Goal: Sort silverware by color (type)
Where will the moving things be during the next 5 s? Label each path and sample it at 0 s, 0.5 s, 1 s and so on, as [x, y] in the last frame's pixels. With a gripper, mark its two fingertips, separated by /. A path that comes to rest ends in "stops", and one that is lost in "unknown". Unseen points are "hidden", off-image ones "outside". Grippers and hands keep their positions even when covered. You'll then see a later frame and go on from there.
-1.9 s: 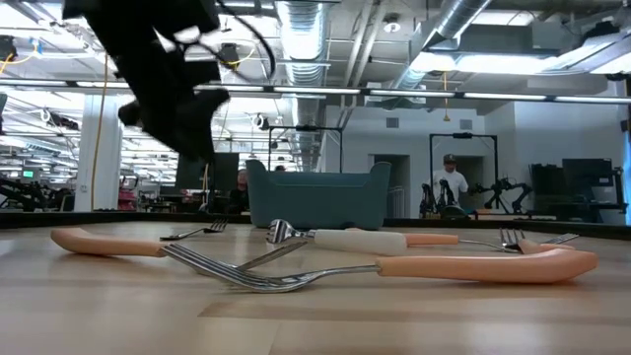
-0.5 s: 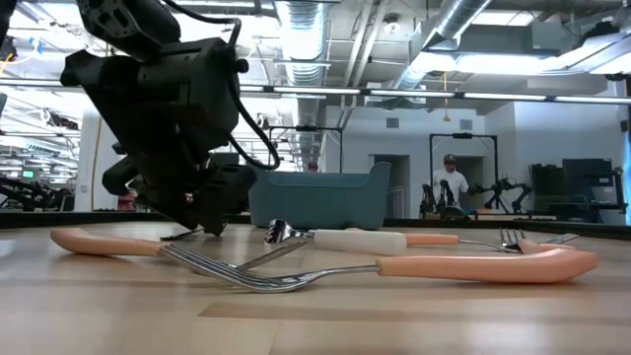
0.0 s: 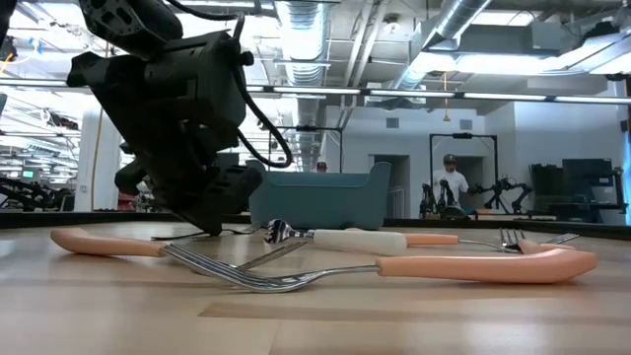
small black-handled fork: [207, 233] [219, 187] [226, 119] [240, 94] [245, 58] [251, 23] [254, 2] hidden hidden hidden [262, 16]
robot's left gripper: [204, 241]/[204, 241] [233, 183]/[233, 183] [233, 117]/[233, 117] [249, 91]/[249, 91] [280, 37]/[280, 37] outside outside outside outside outside [277, 5]/[276, 4]
robot's right gripper: outside outside outside [423, 23]/[420, 37] [370, 26]/[368, 44] [322, 12]/[321, 32] outside outside outside outside outside

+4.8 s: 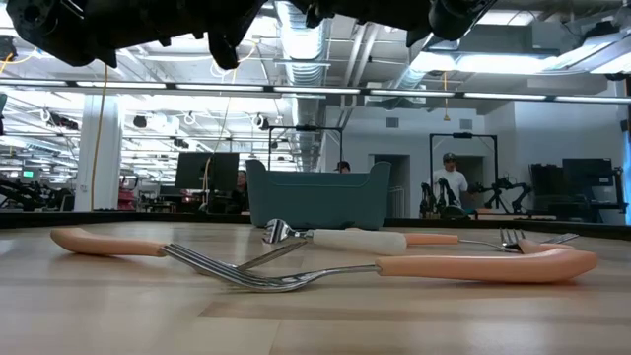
small black-handled fork: [259, 2] [267, 36] [276, 49] [291, 78] [306, 112] [319, 145] [321, 167] hidden hidden hidden hidden
robot's left gripper: outside [279, 31]/[279, 18] [271, 42]/[273, 23] [233, 36]/[236, 20] [219, 39]/[222, 25] stops
robot's right gripper: outside [256, 9]/[256, 9] [263, 38]/[263, 38] [284, 52]/[284, 52] [303, 107]/[303, 107] [311, 143]/[311, 142] [318, 176]/[319, 176] [320, 178]/[320, 178] [319, 185]/[319, 185] [318, 186]/[322, 183] [307, 193]/[318, 188]

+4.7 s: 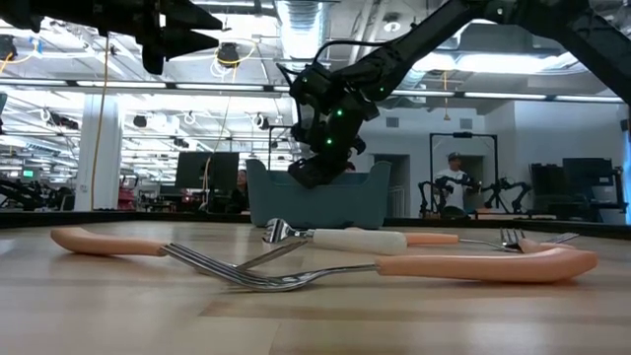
robot's left gripper: [218, 43]/[222, 29] [217, 49]/[221, 35] [227, 81]/[233, 67] [264, 98]/[269, 87] [327, 121]/[333, 115] [363, 155]/[368, 155] [368, 199]/[371, 202] [379, 215]/[382, 221] [367, 236]/[369, 242] [358, 245]/[358, 245] [369, 223]/[369, 223]
robot's right gripper: [316, 187]/[321, 184] [306, 164]/[317, 159] [360, 61]/[368, 59] outside [501, 8]/[495, 22] [524, 55]/[517, 67] [527, 50]/[519, 63] [526, 48]/[518, 61] stops

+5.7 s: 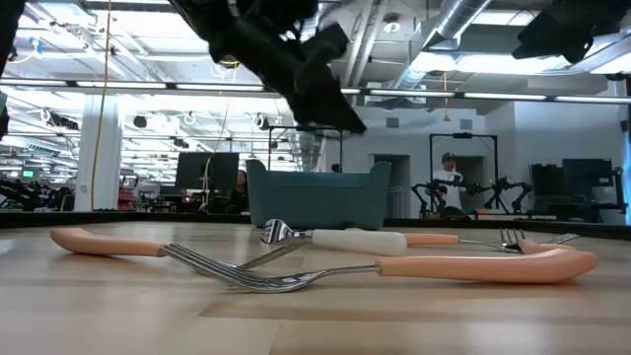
small black-handled fork: [355, 130] [293, 55] [287, 43] [280, 30] [286, 30] [294, 33] [298, 36] [299, 42] [300, 45] stops
robot's left gripper: [363, 131]/[363, 131] [300, 54]/[300, 54] [269, 40]/[269, 40] [279, 36]/[279, 36] [290, 30]/[290, 30] [300, 35]/[300, 35] [300, 40]/[300, 40] [301, 48]/[301, 48] stops
robot's right gripper: [519, 38]/[514, 55] [515, 43]/[511, 58] [493, 83]/[500, 86] [448, 65]/[453, 75] [404, 70]/[411, 81] [337, 49]/[345, 66] [299, 41]/[305, 59] [310, 31]/[312, 50] [304, 20]/[307, 40] [304, 17]/[307, 36] [305, 30]/[305, 32]

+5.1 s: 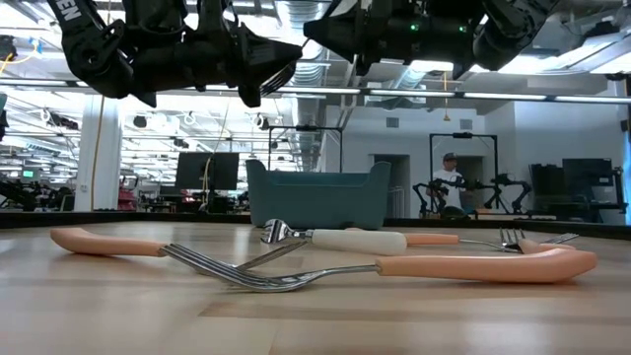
small black-handled fork: [302, 47] [304, 52] [308, 56] [322, 72] [329, 107] [319, 131] [320, 152] [322, 163] [323, 170] hidden hidden
robot's left gripper: [302, 50]/[302, 50] [303, 64]/[303, 61] [297, 76]/[298, 60] [264, 69]/[267, 52] [231, 59]/[238, 45] [221, 72]/[229, 60] [220, 76]/[228, 64] [219, 80]/[226, 69] [218, 81]/[227, 69] [218, 81]/[227, 69] [217, 86]/[225, 74]
robot's right gripper: [305, 32]/[305, 33] [304, 38]/[305, 39] [310, 38]/[310, 39] [320, 64]/[321, 65] [326, 98]/[327, 98] [312, 136]/[313, 135] [316, 156]/[317, 155] [319, 169]/[321, 169] [316, 171]/[319, 169] [310, 175]/[316, 173] [304, 169]/[315, 165]

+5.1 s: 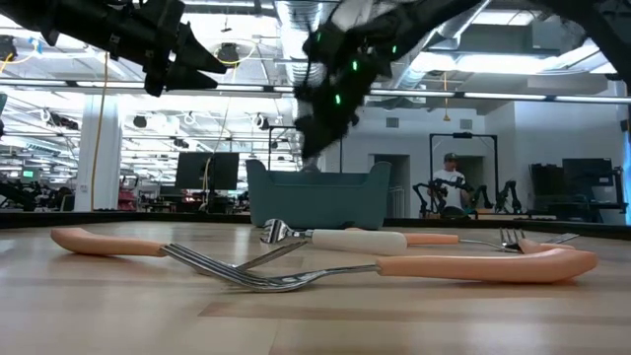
robot's left gripper: [217, 86]/[225, 73] [217, 67]/[222, 50] [236, 102]/[243, 86] [268, 143]/[283, 138] [302, 182]/[319, 183] [305, 188]/[325, 187] [301, 216]/[322, 219] [301, 228]/[322, 233] [304, 248]/[314, 250] [314, 249]/[314, 249] [333, 216]/[333, 216]
robot's right gripper: [303, 159]/[313, 154] [383, 43]/[389, 44] [452, 25]/[456, 33] [450, 53]/[454, 60] stops

